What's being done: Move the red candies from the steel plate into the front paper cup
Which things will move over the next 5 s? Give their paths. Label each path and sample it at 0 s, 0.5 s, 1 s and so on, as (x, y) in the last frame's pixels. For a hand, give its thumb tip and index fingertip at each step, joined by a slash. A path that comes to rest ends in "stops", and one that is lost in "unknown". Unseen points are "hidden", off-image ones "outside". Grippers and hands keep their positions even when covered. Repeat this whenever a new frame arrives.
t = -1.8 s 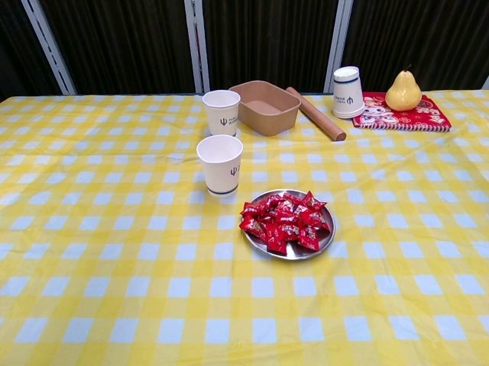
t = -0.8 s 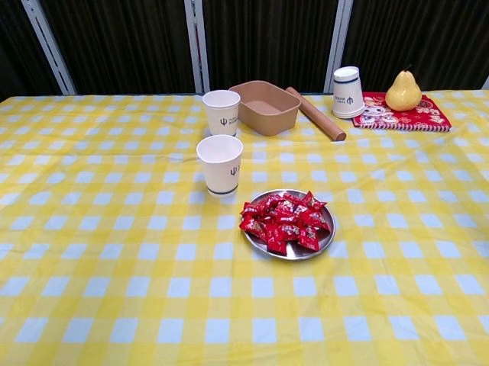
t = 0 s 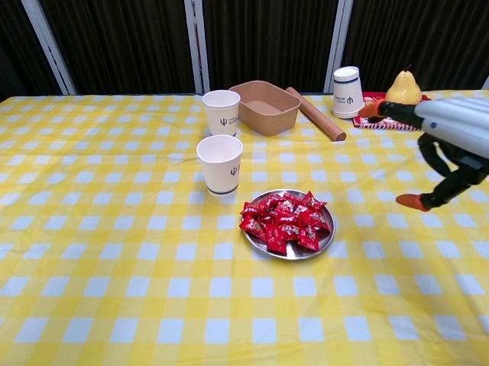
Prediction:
red candy: (284, 217) (284, 217) (284, 217) (284, 217) (284, 217) (285, 218) (286, 222) (287, 225) (282, 212) (273, 181) (246, 145)
red candy: (288, 231) (288, 231) (288, 231) (288, 231) (288, 231) (288, 232) (291, 234) (294, 235) (291, 223) (282, 192) (256, 157)
red candy: (274, 203) (274, 203) (274, 203) (274, 203) (274, 203) (274, 204) (282, 208) (292, 212) (288, 211) stops
red candy: (308, 238) (308, 238) (308, 238) (308, 238) (309, 238) (314, 239) (321, 238) (326, 236) stops
robot hand: (397, 199)/(360, 114) (327, 203)/(295, 130) (299, 230)/(274, 162) (278, 238)/(263, 174) (275, 242)/(264, 185) (279, 247)/(269, 196) (280, 243)/(274, 209) (281, 236)/(280, 221) (276, 221)/(276, 207) (267, 189)/(268, 174) (241, 153)/(243, 138)

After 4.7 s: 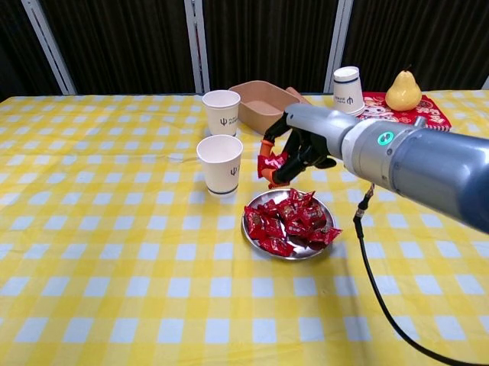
red candy: (269, 164) (231, 132) (212, 124) (212, 135) hidden hidden hidden hidden hidden hidden hidden
red candy: (278, 175) (241, 144) (222, 135) (222, 146) (222, 140) hidden hidden hidden hidden hidden hidden
robot hand: (263, 172)/(264, 157) (226, 140)/(229, 125) (209, 130)/(212, 117) (209, 142)/(211, 129) (208, 135)/(206, 124) (204, 147)/(202, 117) (217, 139)/(213, 101) (279, 151)/(265, 103) (298, 190)/(282, 143) (317, 223)/(301, 175) (312, 236)/(296, 189)

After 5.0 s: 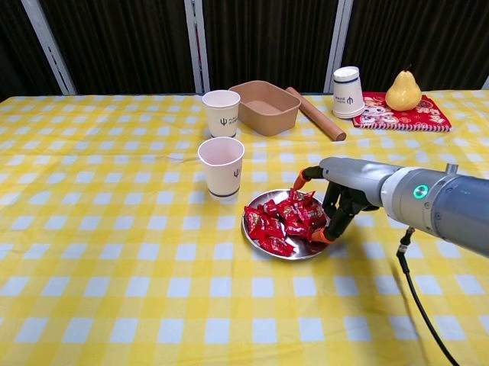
red candy: (312, 216) (310, 220) (306, 221) (296, 209) (280, 159) (245, 122) (231, 125) (224, 142) (225, 165) stops
red candy: (287, 210) (287, 213) (285, 218) (282, 221) stops
red candy: (296, 199) (298, 211) (293, 214) stops
red candy: (325, 236) (323, 236) (322, 237) (316, 240) (309, 242) stops
robot hand: (312, 236)/(296, 189) (312, 242)/(300, 204) (306, 234)/(301, 213) (293, 217)/(290, 204) (277, 168)/(275, 153) (242, 131)/(241, 116) (228, 134)/(228, 120) (220, 145)/(218, 133) (224, 149)/(217, 135) (245, 167)/(234, 134) (277, 199)/(262, 155)

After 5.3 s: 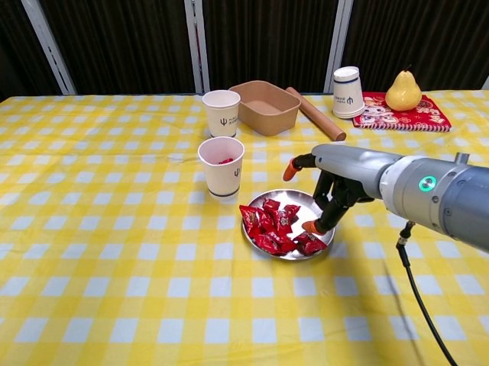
red candy: (281, 242) (281, 242) (281, 242) (279, 236) (278, 226) (272, 202) (261, 164) (232, 134) (222, 139) (221, 155) (222, 162)
red candy: (281, 221) (281, 221) (281, 221) (286, 221) (293, 221) (296, 219) stops
red candy: (290, 213) (290, 213) (290, 213) (293, 211) (295, 206) stops
red candy: (309, 242) (309, 242) (311, 244) (316, 242) (321, 238) stops
robot hand: (303, 226)/(286, 179) (294, 237)/(279, 191) (277, 241)/(264, 197) (278, 241)/(271, 210) (277, 233)/(277, 217) (270, 208)/(272, 193) (259, 169)/(260, 154) (231, 139)/(233, 125) (222, 139)/(222, 129) (222, 139)/(218, 128) (249, 163)/(240, 143)

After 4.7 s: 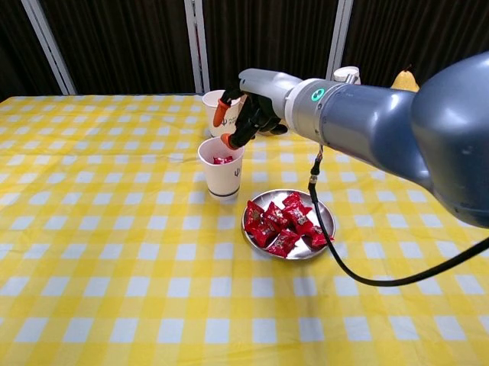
red candy: (297, 218) (297, 218) (297, 218) (297, 218) (286, 220) (285, 221) (284, 223) (285, 226) (280, 210) (265, 163) (244, 131)
red candy: (294, 204) (294, 204) (294, 204) (294, 204) (298, 212) (292, 215) (287, 207) (298, 226) (293, 210) (278, 164) (258, 131)
red candy: (319, 237) (319, 237) (319, 237) (319, 237) (319, 238) (316, 238) (316, 239) (314, 243) (311, 242) stops
robot hand: (222, 136)/(216, 125) (266, 181)/(256, 156) (295, 209)/(283, 180) (306, 224)/(295, 196) (307, 229)/(299, 207) (299, 231)/(290, 209) (293, 233)/(283, 201) (292, 235)/(291, 220) (286, 219)/(287, 204) (271, 174)/(273, 159) (250, 141)/(253, 127)

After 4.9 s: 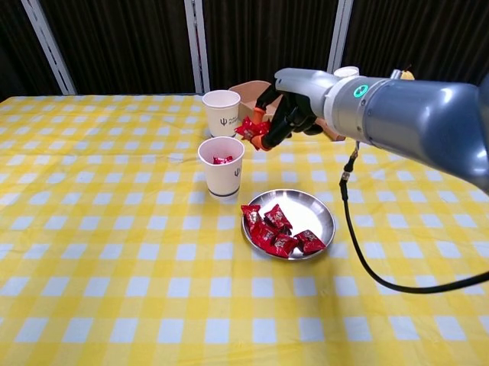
red candy: (248, 130) (231, 139) (221, 151) (220, 160) stops
red candy: (261, 130) (244, 138) (233, 148) (232, 154) stops
red candy: (309, 242) (309, 242) (309, 242) (309, 242) (309, 242) (309, 242) (309, 242) (309, 242) (309, 242) (307, 241) (297, 216)
robot hand: (254, 140)/(256, 125) (237, 148)/(239, 135) (227, 152)/(226, 137) (226, 149)/(220, 128) (247, 170)/(237, 144) (286, 216)/(273, 189) (301, 237)/(289, 213) (305, 248)/(294, 226) (305, 249)/(298, 233) (303, 245)/(299, 235) (292, 218)/(288, 212)

